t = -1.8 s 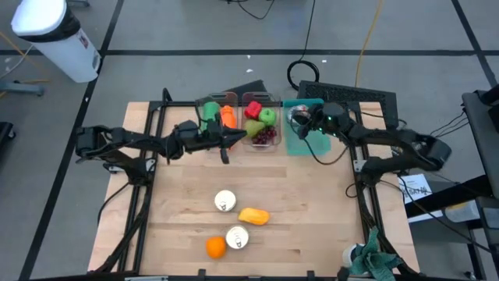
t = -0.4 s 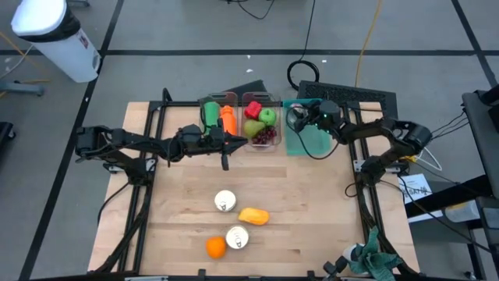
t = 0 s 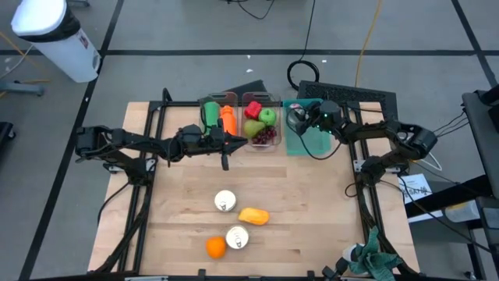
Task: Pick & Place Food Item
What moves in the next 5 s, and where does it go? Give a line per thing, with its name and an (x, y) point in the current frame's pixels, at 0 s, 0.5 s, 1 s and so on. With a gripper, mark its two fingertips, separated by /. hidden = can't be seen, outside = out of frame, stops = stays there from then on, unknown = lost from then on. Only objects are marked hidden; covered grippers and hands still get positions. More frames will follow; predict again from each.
robot's left gripper: (248, 139)/(248, 141) (248, 139)/(248, 141) (248, 140)/(248, 142) (248, 140)/(248, 142) (248, 140)/(248, 142) (248, 140)/(248, 142) (248, 140)/(248, 142) (248, 141)/(248, 142) (248, 141)/(248, 143) (247, 145)/(249, 154) (239, 176)/(241, 190)
robot's right gripper: (295, 111)/(300, 107) (293, 111)/(297, 109) (292, 116)/(300, 111) (291, 118)/(297, 115) (290, 117)/(293, 116) (291, 120)/(295, 118) (291, 125)/(301, 120) (292, 121)/(301, 118) (297, 120)/(306, 115) (303, 144)/(301, 128) (312, 185)/(302, 167)

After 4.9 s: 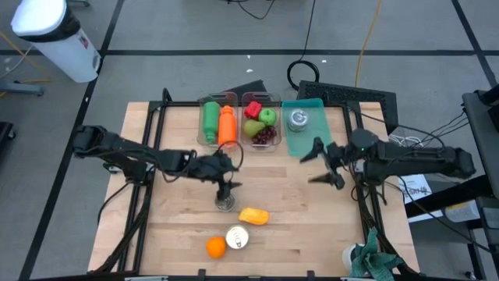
pull-tab food can: (225, 201) (228, 200) (231, 199) (234, 194) (237, 190) (244, 185) (255, 181) (260, 176) stops
robot's left gripper: (240, 168)/(242, 182) (233, 199)/(236, 213) (235, 200)/(240, 212) (256, 169)/(261, 181) (231, 182)/(235, 196) (223, 179)/(229, 192) (244, 178)/(248, 191) (252, 174)/(255, 187) stops
robot's right gripper: (310, 176)/(302, 159) (314, 191)/(302, 173) (313, 191)/(302, 173) (313, 192)/(301, 174) (302, 187)/(295, 169) (285, 190)/(282, 173) (274, 190)/(273, 174) (266, 183)/(267, 167) (262, 182)/(263, 167) (263, 186)/(262, 171) (264, 188)/(262, 173)

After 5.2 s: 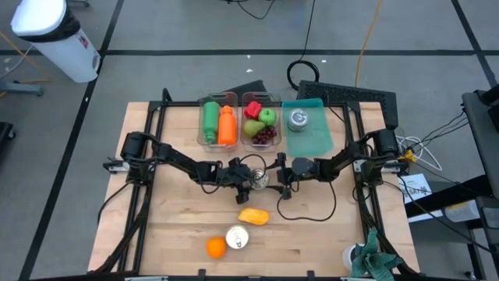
pull-tab food can: (259, 180) (261, 176) (264, 172) (267, 172) (271, 176) (274, 180) (288, 153) (298, 135) (299, 140) (300, 146) (300, 147)
robot's right gripper: (264, 187)/(262, 172) (263, 186)/(263, 172) (260, 187)/(262, 180) (260, 185)/(261, 178) (261, 185)/(261, 180) (265, 186)/(263, 182) (277, 152)/(278, 146) (291, 137)/(295, 134) (293, 144)/(298, 139) (293, 142)/(298, 135) (303, 143)/(307, 134)

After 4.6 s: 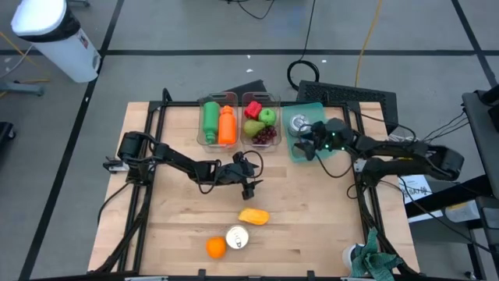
pull-tab food can: (237, 237) (237, 237) (237, 237) (237, 237) (237, 237) (237, 237) (237, 237) (235, 229) (232, 214) (236, 182) (237, 184)
robot's left gripper: (259, 166)/(263, 180) (259, 166)/(263, 180) (259, 166)/(263, 180) (259, 166)/(263, 180) (259, 166)/(263, 180) (249, 189)/(249, 203) (239, 231)/(236, 244) (236, 237)/(236, 242) (231, 217)/(231, 217) (240, 179)/(241, 180) (238, 178)/(239, 178)
robot's right gripper: (294, 141)/(299, 134) (304, 143)/(309, 134) (304, 149)/(309, 140) (306, 146)/(306, 145) (310, 139)/(311, 139) (299, 142)/(299, 141) (296, 150)/(297, 145) (295, 159)/(295, 153) stops

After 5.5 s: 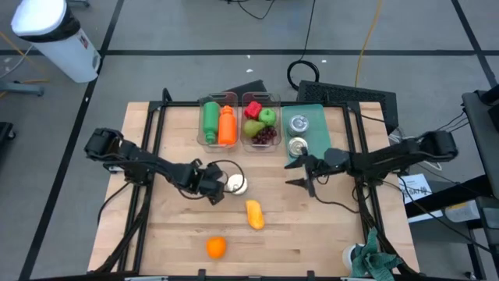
pull-tab food can: (237, 185) (240, 185) (242, 184) (238, 182) (247, 184) (255, 180) (260, 174) (260, 169) (263, 167) stops
robot's left gripper: (214, 176)/(216, 180) (227, 179)/(234, 188) (235, 176)/(242, 186) (224, 178)/(231, 188) (232, 178)/(234, 192) (249, 171)/(251, 185) (252, 164)/(254, 178) (252, 165)/(254, 179) (254, 164)/(259, 178) (249, 169)/(257, 176) (252, 170)/(260, 176)
robot's right gripper: (286, 179)/(284, 167) (269, 186)/(271, 176) (266, 189)/(269, 180) (266, 190)/(269, 180) (263, 189)/(267, 180) (261, 186)/(266, 177) (259, 185)/(264, 177) (260, 186)/(264, 178) (264, 183)/(269, 176) (265, 183)/(270, 176) (271, 178)/(277, 170)

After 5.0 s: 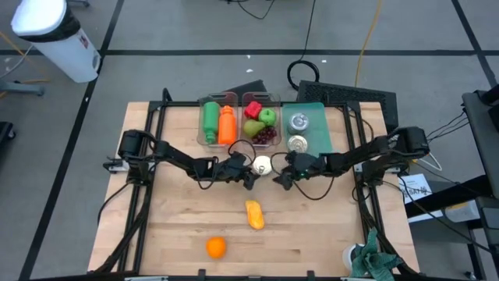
pull-tab food can: (262, 165) (262, 165) (263, 169) (263, 173) (263, 177) (262, 179) (259, 178) (258, 177) stops
robot's left gripper: (252, 170)/(260, 176) (252, 166)/(261, 171) (253, 165)/(262, 170) (254, 163)/(262, 169) (262, 165)/(268, 172) (256, 177)/(263, 183) (252, 174)/(260, 180) (249, 171)/(258, 178) stops
robot's right gripper: (271, 178)/(277, 170) (269, 168)/(277, 161) (263, 172)/(269, 165) (262, 175)/(267, 169) (262, 176)/(267, 169) (264, 182)/(270, 175) (264, 184)/(269, 178) (263, 186)/(268, 180) (260, 183)/(264, 177) (263, 191)/(263, 178) (264, 194)/(261, 177)

